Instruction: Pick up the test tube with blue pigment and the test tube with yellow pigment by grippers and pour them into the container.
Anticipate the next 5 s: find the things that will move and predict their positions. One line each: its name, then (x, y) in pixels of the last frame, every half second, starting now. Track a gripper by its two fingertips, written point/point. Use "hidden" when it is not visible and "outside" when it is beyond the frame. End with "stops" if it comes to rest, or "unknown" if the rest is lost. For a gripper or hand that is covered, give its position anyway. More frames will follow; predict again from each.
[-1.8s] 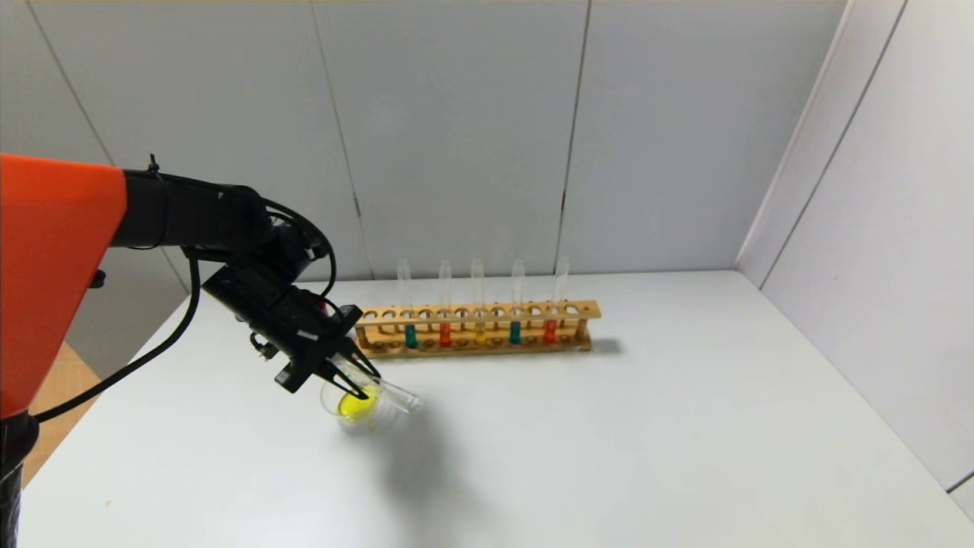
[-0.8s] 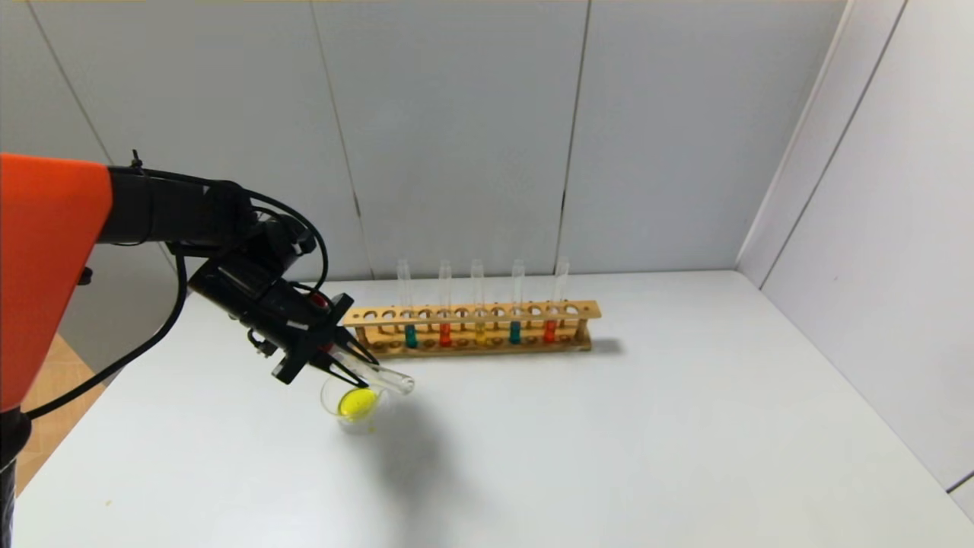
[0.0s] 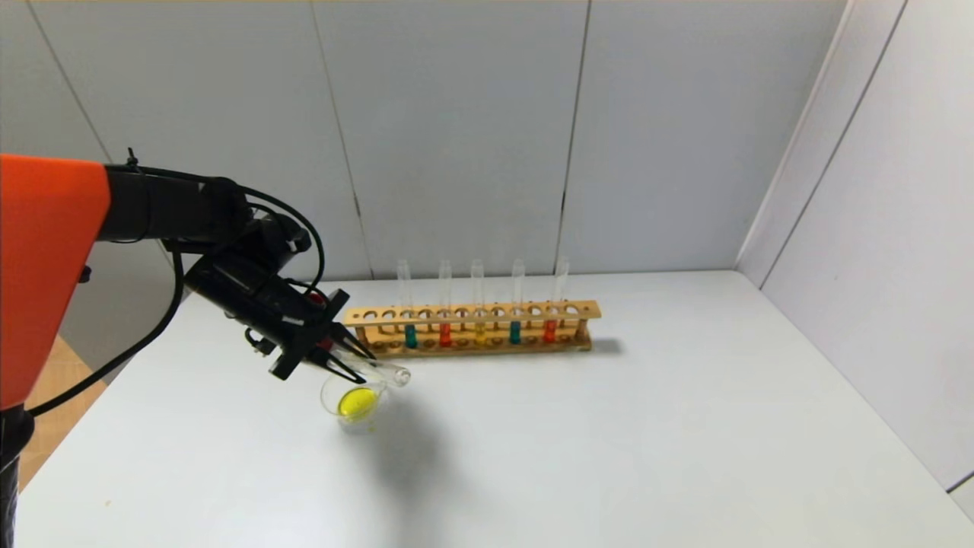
test tube with yellow pigment: (365, 362) (351, 369) (332, 370) (321, 358) (301, 339) (275, 308) (247, 273) (252, 254) (263, 259) (274, 268) (282, 279)
robot's left gripper: (364, 375)/(371, 364) (355, 379)/(363, 368) (331, 371)/(341, 362) (316, 348)/(327, 340) (292, 318)/(304, 311) (272, 297)/(284, 292) (235, 246)/(248, 242) (239, 226)/(250, 223) (260, 231)/(271, 228) (266, 246)/(276, 244) (275, 250)/(285, 248)

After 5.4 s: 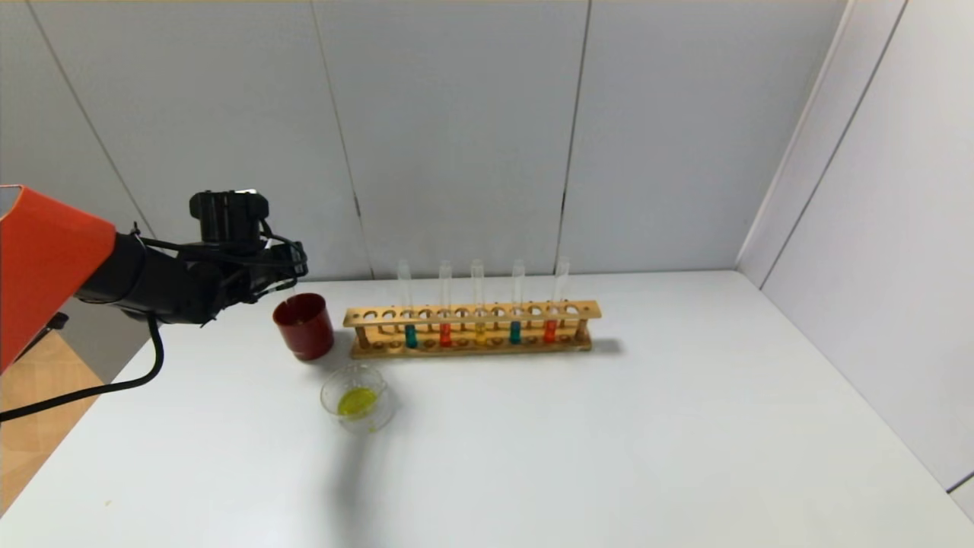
robot's left gripper: (281, 259)/(290, 258) (280, 269)/(293, 267) (262, 275)/(312, 266) (228, 217)/(294, 203) (207, 232)/(279, 218) (230, 297)/(304, 297) (286, 304)/(354, 310) (336, 282)/(398, 288) (362, 289)/(418, 295) (371, 291)/(425, 297) (389, 293)/(414, 296)

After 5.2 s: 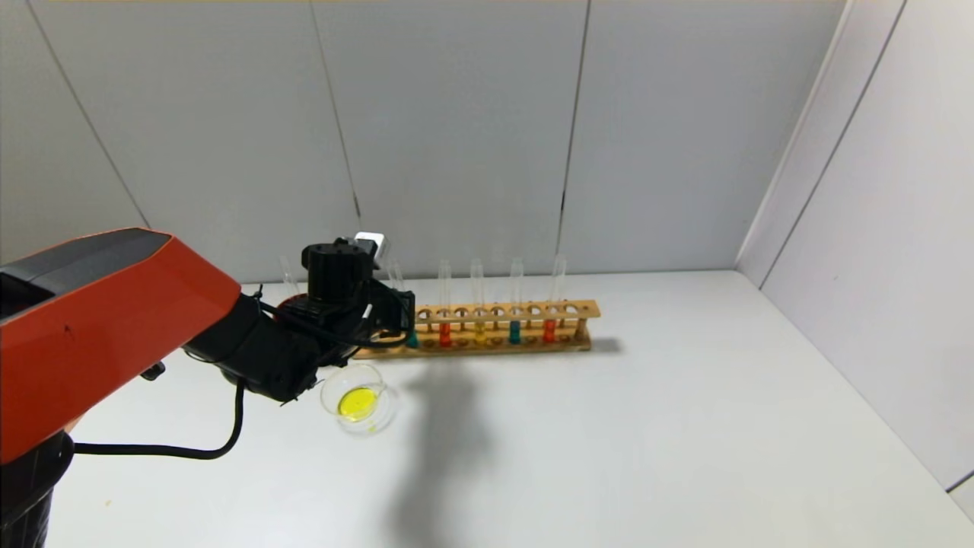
test tube with blue pigment: (403, 304) (393, 268) (383, 231) (350, 178) (315, 166) (303, 234) (327, 268) (352, 302) (373, 335) (380, 358) (386, 372)
robot's left gripper: (397, 294)/(408, 295) (393, 275)/(402, 276) (380, 219)/(390, 220) (347, 165)/(358, 166) (307, 152)/(319, 152) (303, 232)/(315, 231) (357, 276)/(367, 272) (365, 311)/(374, 305) (369, 330)/(378, 323) (378, 355)/(387, 348) (380, 373)/(389, 365)

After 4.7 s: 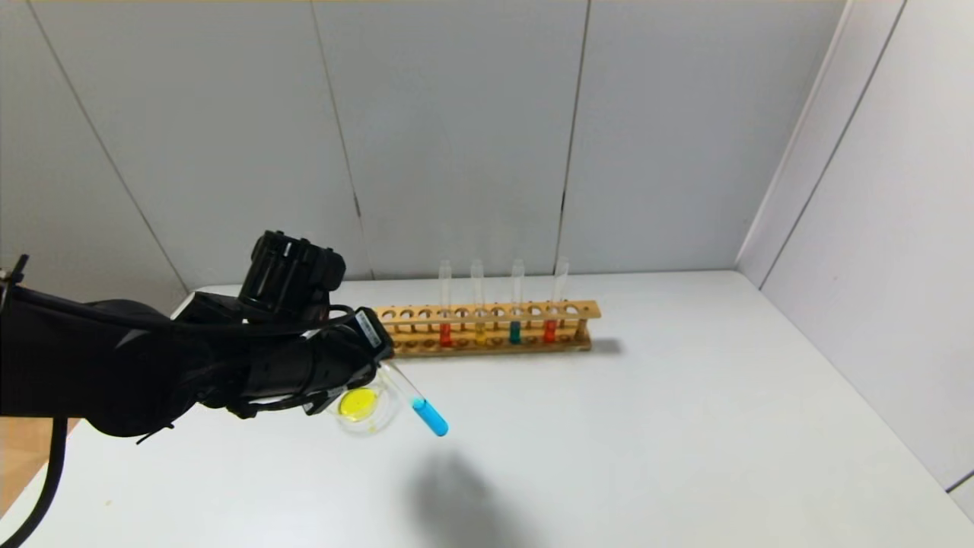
test tube with blue pigment: (382, 365) (389, 378) (388, 386) (385, 394) (384, 401) (386, 403) (388, 405) (390, 406) (392, 405) (394, 399) (394, 397)
robot's left gripper: (380, 364)/(388, 357) (384, 379)/(393, 371) (384, 388)/(392, 379) (380, 395)/(388, 385) (376, 402)/(384, 393) (380, 405)/(388, 396) (383, 405)/(390, 396) (381, 403)/(388, 393) stops

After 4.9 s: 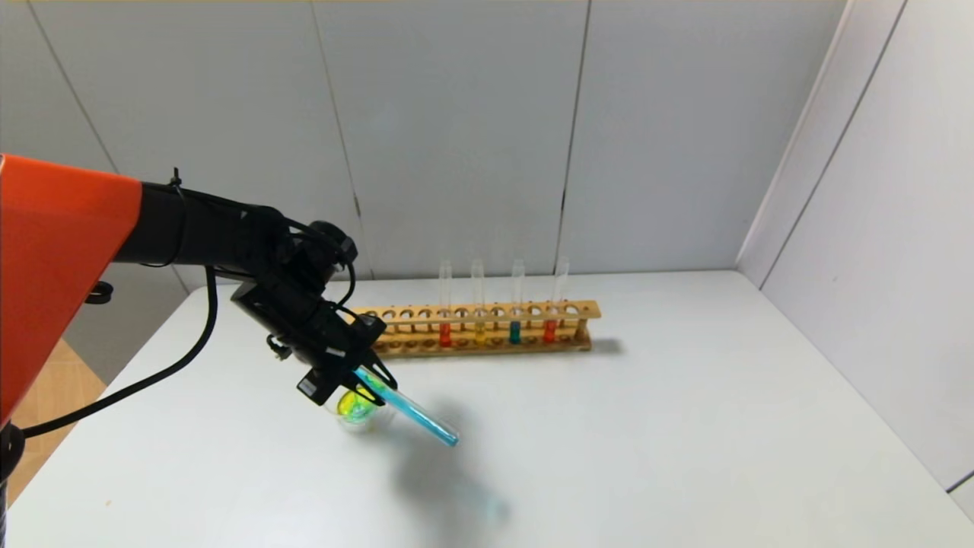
test tube with blue pigment: (394, 397) (393, 394) (392, 388) (392, 383) (391, 378) (390, 373) (387, 373) (380, 369) (372, 366) stops
robot's left gripper: (384, 397)/(391, 388) (385, 395)/(392, 386) (384, 389)/(391, 379) (382, 383)/(389, 373) (382, 382)/(388, 372) (378, 373)/(384, 363) (375, 375)/(382, 365) (374, 373)/(381, 363) (362, 370)/(369, 359) stops

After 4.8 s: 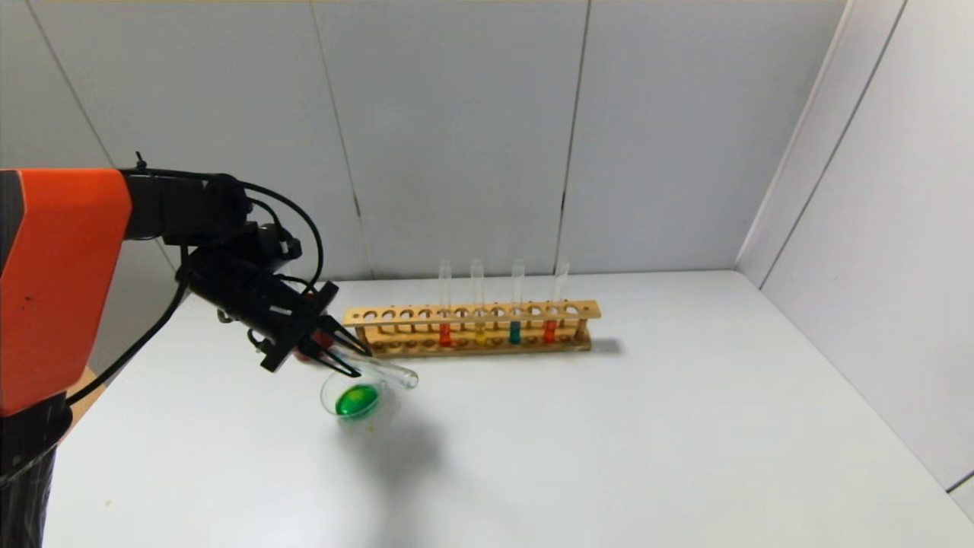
test tube with blue pigment: (367, 364) (365, 362) (350, 349) (303, 335) (262, 298) (253, 266) (254, 252) (266, 266) (274, 278) (283, 291) (291, 302)
robot's left gripper: (358, 368)/(365, 357) (356, 366)/(363, 355) (345, 351)/(352, 340) (298, 330)/(308, 322) (254, 284)/(265, 278) (235, 230)/(245, 225) (241, 234)/(251, 230) (251, 248)/(260, 244) (264, 271)/(272, 267) (276, 278)/(288, 273) (252, 274)/(299, 253)

